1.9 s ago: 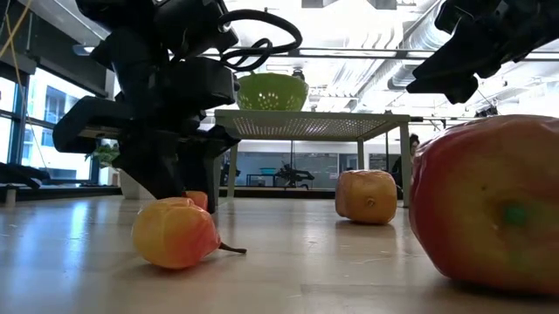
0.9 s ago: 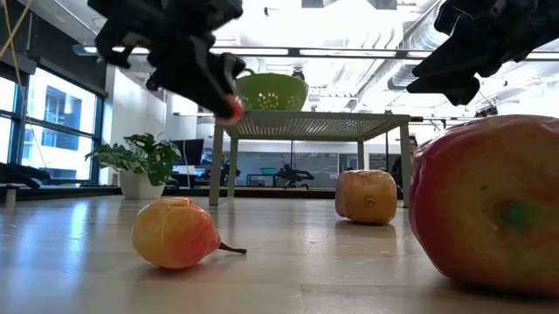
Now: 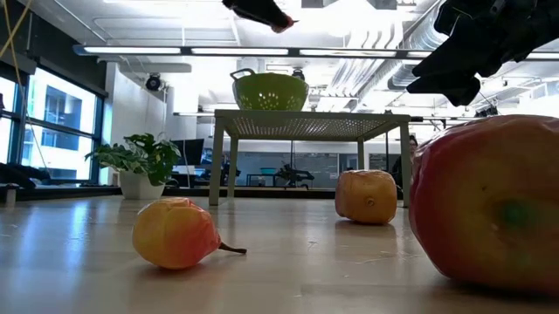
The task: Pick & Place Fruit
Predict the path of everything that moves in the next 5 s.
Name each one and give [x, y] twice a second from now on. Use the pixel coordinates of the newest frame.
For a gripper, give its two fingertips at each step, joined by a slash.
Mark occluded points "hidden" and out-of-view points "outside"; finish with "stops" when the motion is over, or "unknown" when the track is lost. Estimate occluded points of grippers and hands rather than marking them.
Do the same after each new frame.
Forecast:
robot's left gripper: [285, 30]/[286, 28] [270, 51]/[273, 50] [265, 81]/[268, 80] [268, 100]/[271, 99] [270, 98]/[273, 98] [269, 98]/[274, 97] [269, 75]/[276, 72] [261, 51]/[266, 46] [254, 17]/[254, 5] [230, 32]/[227, 18] [209, 84]/[206, 74]
robot's right gripper: [413, 74]/[409, 89] [413, 74]/[409, 89] [413, 74]/[408, 89] [413, 74]/[408, 89] [413, 74]/[408, 89] [412, 72]/[408, 87] [412, 71]/[407, 87] [413, 70]/[407, 87] [412, 34]/[390, 71] [405, 8]/[379, 54] outside/[368, 25]

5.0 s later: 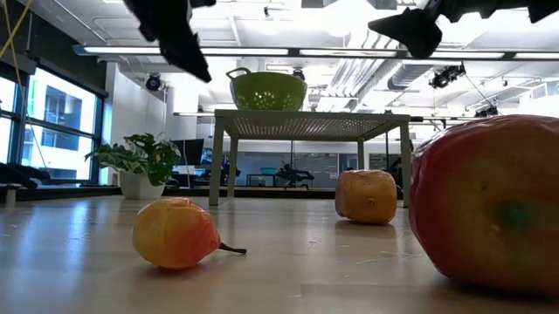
blocky orange fruit: [366, 196] [366, 196] [366, 196] [366, 196] [366, 196] [366, 196] [366, 196] [360, 195] [354, 193] [348, 179] [335, 117]
robot's left gripper: [209, 84]/[206, 74] [210, 106]/[210, 98] [211, 105]/[212, 97] [213, 103]/[215, 95] [214, 103]/[215, 95] [214, 103]/[215, 95] [213, 104]/[215, 95] [213, 104]/[214, 95] [205, 110]/[205, 103] [200, 113]/[199, 106] [186, 94]/[184, 84]
robot's right gripper: outside/[368, 25] outside/[351, 41] outside/[354, 41] [426, 12]/[368, 54] [416, 104]/[348, 98] [404, 182]/[339, 153] [402, 192]/[333, 164] [392, 214]/[332, 186] [377, 207]/[340, 190] [373, 202]/[341, 187] [351, 130]/[329, 122]

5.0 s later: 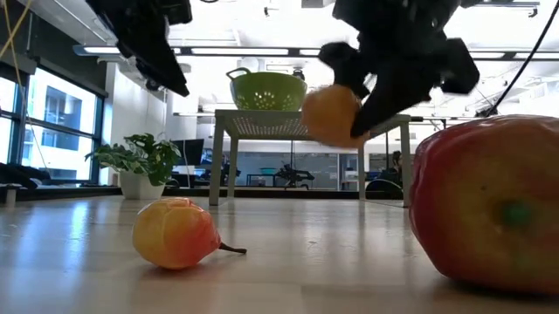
blocky orange fruit: [335, 117] [317, 78] [299, 39] [286, 11] [289, 32] [284, 51] [281, 63] [280, 68] hidden hidden hidden
robot's left gripper: [186, 94]/[184, 84] [174, 92]/[169, 82] [165, 91]/[153, 77] [151, 81]/[126, 62] [119, 63]/[75, 36] [124, 61]/[82, 30] [107, 103]/[61, 77] [108, 112]/[63, 89] [129, 125]/[103, 109] [116, 121]/[79, 101] [122, 119]/[85, 100]
robot's right gripper: [351, 130]/[329, 122] [319, 48]/[310, 52] [282, 9]/[285, 17] [280, 8]/[289, 17] [284, 33]/[294, 45] [278, 57]/[288, 67] [278, 67]/[288, 75] [280, 72]/[290, 80] [278, 71]/[291, 80] [296, 43]/[307, 55] [336, 16]/[342, 32]

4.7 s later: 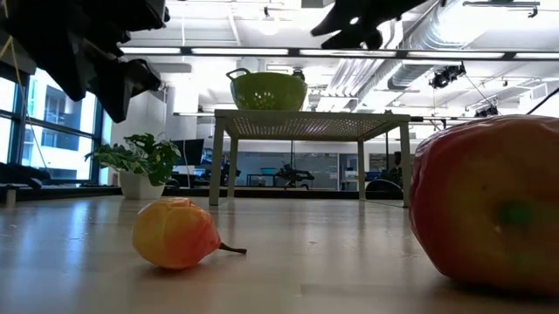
robot's left gripper: [119, 120]/[81, 100] [133, 114]/[98, 94] [130, 117]/[84, 91] [129, 122]/[60, 87] [123, 115]/[51, 74] [84, 103]/outside [5, 148]/outside outside outside outside [4, 193]/outside
robot's right gripper: [314, 33]/[323, 46] [349, 13]/[354, 28] [389, 12]/[393, 26] [414, 14]/[418, 31] [426, 49]/[430, 63] [428, 59]/[432, 74] [420, 46]/[426, 66] stops

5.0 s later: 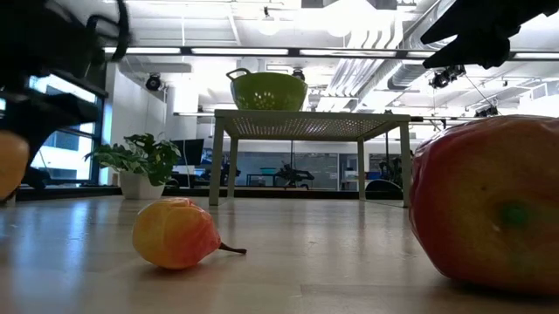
rounded orange fruit: [2, 166] [84, 31] [153, 2] [204, 3] [230, 14] [248, 29] [258, 45] [256, 61] [259, 70] hidden hidden
robot's left gripper: [4, 193]/outside [131, 58]/[75, 41] outside [225, 12]/[225, 11] [241, 17]/[250, 12] [255, 29]/[267, 25] [266, 56]/[277, 53] [256, 71]/[268, 69] [262, 80]/[273, 78] [258, 83]/[274, 82] [254, 65]/[270, 63]
robot's right gripper: [423, 43]/[425, 65] [423, 43]/[425, 65] [426, 46]/[427, 70] [436, 55]/[433, 79] [441, 50]/[434, 77] [440, 50]/[434, 76] [440, 49]/[433, 76] [440, 48]/[433, 75] [439, 47]/[433, 74] [440, 47]/[432, 74] [440, 36]/[430, 67]

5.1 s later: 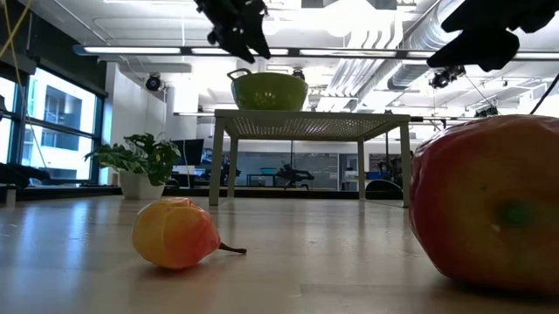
robot's left gripper: [252, 61]/[267, 58] [247, 55]/[254, 51] [241, 57]/[243, 44] [217, 75]/[215, 63] [196, 102]/[193, 90] stops
robot's right gripper: [444, 31]/[431, 63] [489, 15]/[450, 57] outside/[476, 63] outside/[487, 70] outside/[509, 76] outside/[531, 139] outside/[556, 179] outside outside outside outside

